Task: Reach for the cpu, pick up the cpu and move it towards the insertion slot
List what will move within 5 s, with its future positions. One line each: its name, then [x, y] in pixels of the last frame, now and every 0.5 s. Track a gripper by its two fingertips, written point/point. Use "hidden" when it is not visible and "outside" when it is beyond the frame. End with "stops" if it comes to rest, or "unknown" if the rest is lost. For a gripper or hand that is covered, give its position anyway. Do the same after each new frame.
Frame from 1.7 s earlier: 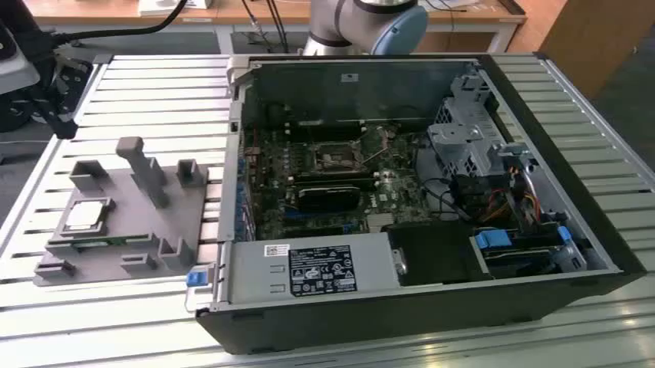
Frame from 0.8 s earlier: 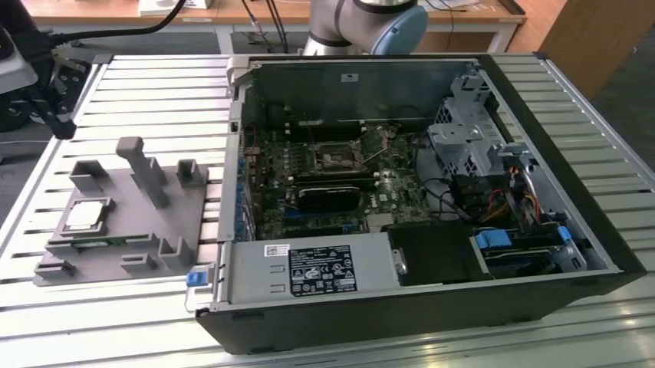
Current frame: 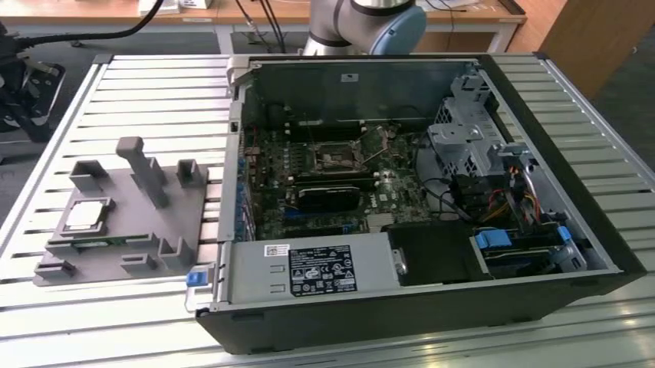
gripper: [48, 133]/[48, 133] [45, 140]/[44, 140] [52, 149]/[37, 150] [64, 153]/[31, 155] [74, 156]/[26, 159] [83, 158]/[20, 162] [87, 162]/[22, 166] [89, 168]/[26, 172] [92, 175]/[29, 179] [94, 179]/[33, 184] [95, 182]/[35, 187]

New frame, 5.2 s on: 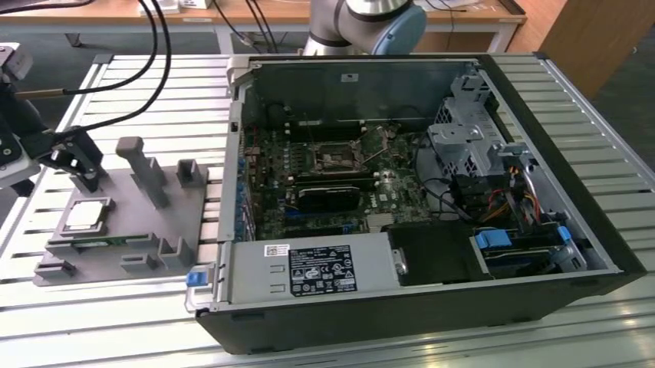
gripper: [96, 184]/[36, 188] [96, 189]/[41, 193] [97, 194]/[49, 197] [100, 197]/[52, 201] [102, 201]/[56, 204] [105, 204]/[59, 208] [106, 204]/[60, 208] [107, 206]/[62, 209] [109, 208]/[64, 212] stops

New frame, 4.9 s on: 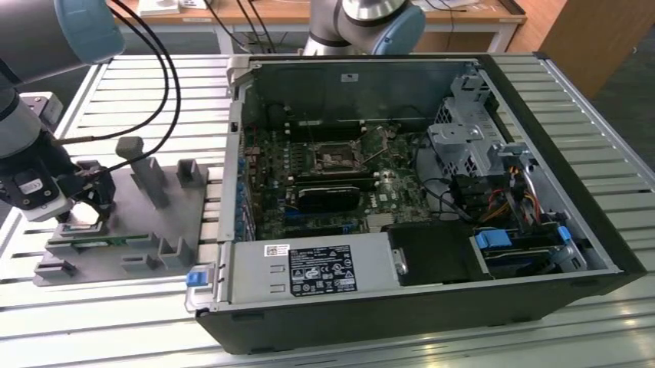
gripper: [111, 211]/[68, 215] [109, 212]/[71, 215] [107, 213]/[74, 215] [107, 213]/[74, 215] [109, 211]/[71, 214] [109, 210]/[72, 213] [108, 211]/[74, 214] [106, 210]/[75, 212] [103, 207]/[71, 209] stops

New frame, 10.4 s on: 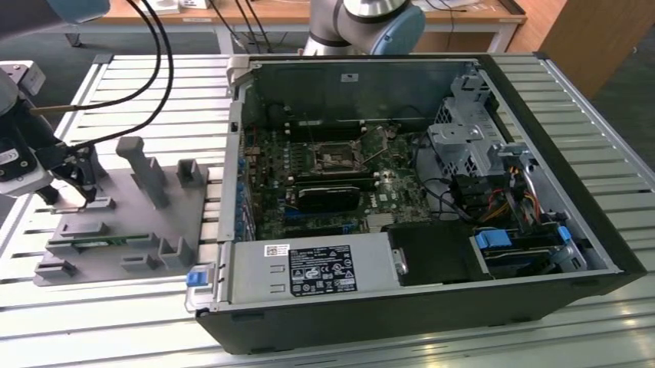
silver square CPU: [69, 197] [67, 196] [65, 195] [64, 193] [62, 192] [61, 190] [60, 189] [59, 187] [58, 186] stops
gripper: [94, 194]/[60, 197] [92, 192]/[58, 195] [91, 191]/[57, 193] [89, 189]/[56, 192] [88, 188]/[55, 191] [87, 187]/[53, 189] [86, 185]/[51, 188] [85, 184]/[51, 187] stops

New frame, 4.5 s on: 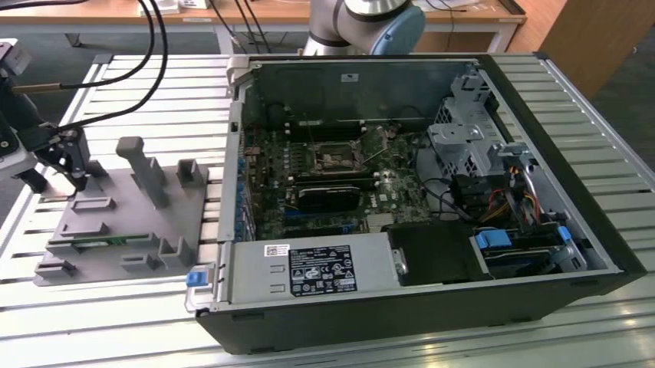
silver square CPU: [56, 185] [55, 183] [54, 182] [52, 180] [51, 178] [49, 176] [48, 174] [46, 173] [44, 171] [42, 169] [40, 167]
gripper: [84, 182]/[49, 185] [83, 181]/[48, 184] [81, 179]/[46, 182] [79, 177]/[43, 179] [77, 175]/[41, 178] [76, 173]/[39, 176] [74, 172]/[38, 174] [73, 170]/[36, 172] [71, 168]/[34, 170] [69, 165]/[31, 168] [67, 164]/[29, 166]

